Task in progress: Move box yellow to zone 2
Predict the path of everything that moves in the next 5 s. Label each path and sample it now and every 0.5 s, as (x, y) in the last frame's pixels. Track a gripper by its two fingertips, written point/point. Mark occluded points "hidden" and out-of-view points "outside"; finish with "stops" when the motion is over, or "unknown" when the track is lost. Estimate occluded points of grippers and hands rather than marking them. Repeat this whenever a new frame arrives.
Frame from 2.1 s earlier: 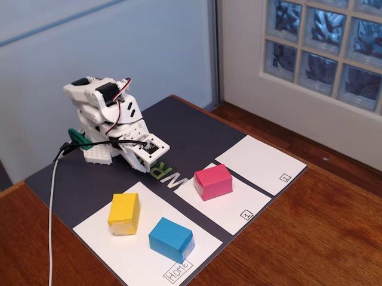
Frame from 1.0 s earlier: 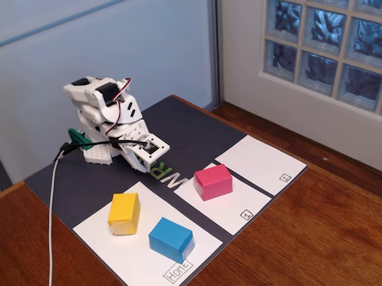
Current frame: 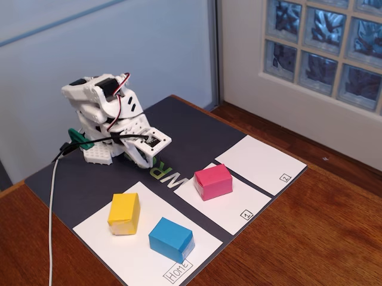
yellow box: (124, 214) (124, 214) (124, 214) (124, 214) (124, 214) (124, 214) (124, 214) (124, 214) (125, 212) (138, 193) (158, 164)
gripper: (147, 167)/(147, 167) (154, 155)/(154, 155) (137, 169)/(137, 169) (129, 180)/(111, 183) (132, 187)/(102, 186) (136, 200)/(96, 199) (148, 203)/(106, 205) (149, 211)/(110, 214) (144, 214)/(124, 215) (140, 197)/(121, 198) (154, 155)/(135, 160)

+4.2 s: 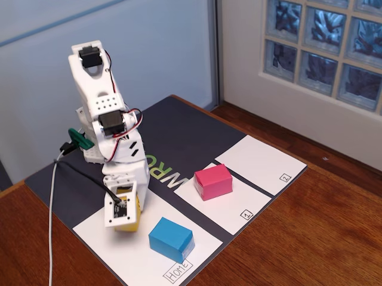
yellow box: (126, 210) (146, 182) (166, 153) (186, 124) (212, 126) (234, 132) (249, 145) (256, 153) (260, 154) stops
gripper: (141, 212)/(123, 212) (143, 181)/(124, 184) (167, 141)/(149, 147) (196, 122)/(179, 129) (215, 118)/(199, 126) (241, 129)/(227, 138) (255, 141)/(242, 149) (261, 149)/(247, 157) (265, 151)/(251, 159) (268, 149)/(248, 163) (269, 149)/(246, 165)

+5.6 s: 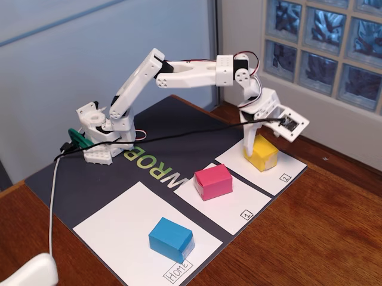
gripper: (278, 135)/(255, 155) (281, 124)/(258, 147) (276, 109)/(253, 133) (258, 95)/(237, 118) (222, 111)/(212, 120) (178, 121)/(178, 121) (148, 147)/(148, 147) (146, 167)/(146, 167) (144, 172)/(144, 172) stops

